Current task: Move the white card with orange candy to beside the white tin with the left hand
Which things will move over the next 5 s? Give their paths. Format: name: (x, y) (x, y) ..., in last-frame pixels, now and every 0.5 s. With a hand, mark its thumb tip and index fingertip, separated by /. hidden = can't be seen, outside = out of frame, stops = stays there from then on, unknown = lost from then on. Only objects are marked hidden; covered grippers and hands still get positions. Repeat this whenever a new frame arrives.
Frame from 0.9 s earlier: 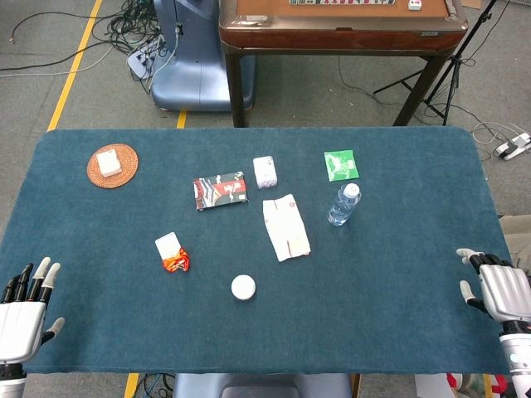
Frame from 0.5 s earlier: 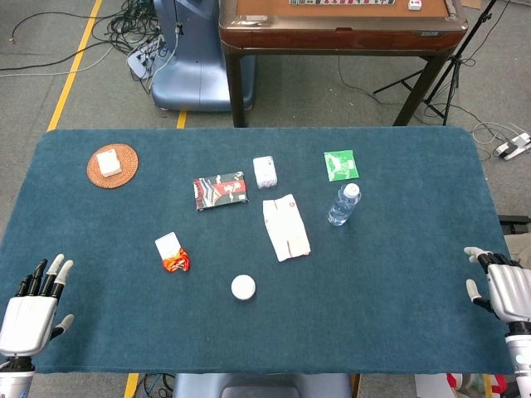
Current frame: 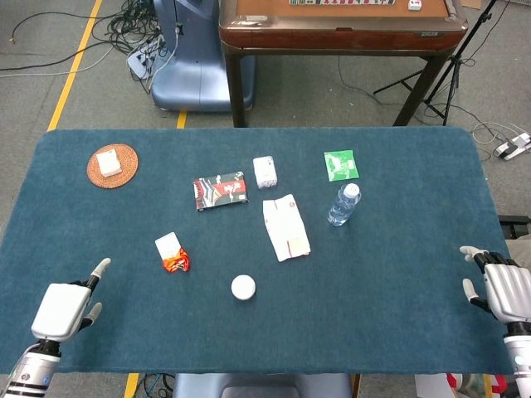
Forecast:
white card with orange candy: (172, 252) (172, 252) (172, 252) (172, 252) (172, 252) (176, 250) (182, 248) (193, 246) (205, 245) (213, 244) (225, 242)
left robot hand: (100, 304)/(109, 260) (122, 291)/(133, 258) (145, 284)/(156, 254) (159, 286)/(170, 257) (161, 284)/(172, 256) (168, 281)/(177, 254) (175, 278)/(184, 251) (185, 275)/(195, 249) (197, 275)/(207, 250) (207, 273)/(218, 245) (219, 270)/(230, 244)
right robot hand: (465, 280)/(460, 249) (466, 279)/(462, 248) (467, 279)/(463, 248) (469, 278)/(465, 247) (473, 278)/(468, 246) (475, 278)/(471, 246) (478, 278)/(475, 245) (483, 277)/(479, 244) stops

